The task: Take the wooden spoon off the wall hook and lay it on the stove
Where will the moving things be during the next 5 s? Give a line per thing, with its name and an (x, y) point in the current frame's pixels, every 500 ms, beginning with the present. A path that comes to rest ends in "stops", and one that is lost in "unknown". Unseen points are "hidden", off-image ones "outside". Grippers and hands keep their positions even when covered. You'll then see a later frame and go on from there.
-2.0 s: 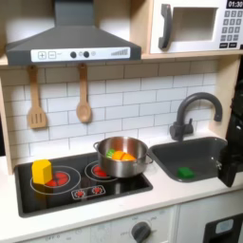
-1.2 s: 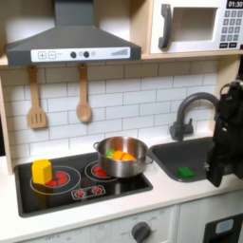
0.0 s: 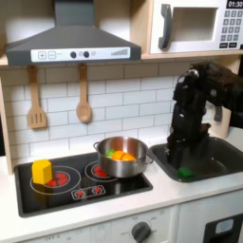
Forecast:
gripper: (183, 157) (163, 148) (137, 141) (115, 141) (113, 145) (111, 144) (113, 138) (113, 138) (112, 138) (94, 138) (78, 126)

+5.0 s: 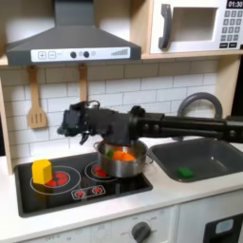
gripper: (78, 126) (76, 124) (84, 123) (87, 110) (78, 103) (82, 102) (83, 106) (79, 103) (81, 100) (81, 98) (84, 97)

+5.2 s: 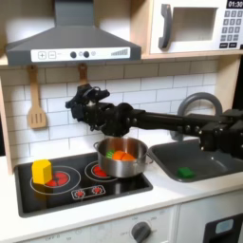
gripper: (84, 97) (81, 97) (82, 95) (84, 97) (76, 96) (75, 93) (77, 97) (77, 98) (78, 98) (80, 98) (80, 96)

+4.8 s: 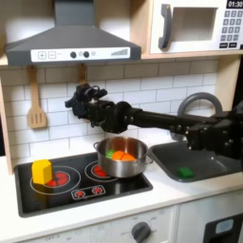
gripper: (80, 97) (81, 96) (82, 95) (82, 91) (83, 87) (79, 85) (74, 83) (75, 83) (75, 87) (75, 87) (78, 85)

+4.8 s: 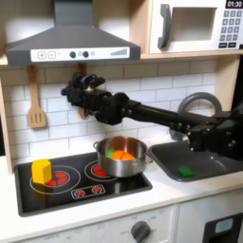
gripper: (77, 86) (77, 86) (79, 88) (77, 89) (78, 86) (83, 78) (79, 85) (78, 94) (78, 94) (78, 93) (79, 91)

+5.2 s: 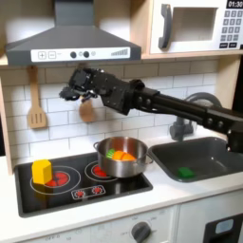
gripper: (79, 94) (80, 97) (82, 100) (86, 99) (86, 95) (81, 91) (81, 89) (80, 89) (80, 88) (81, 86) (82, 85)

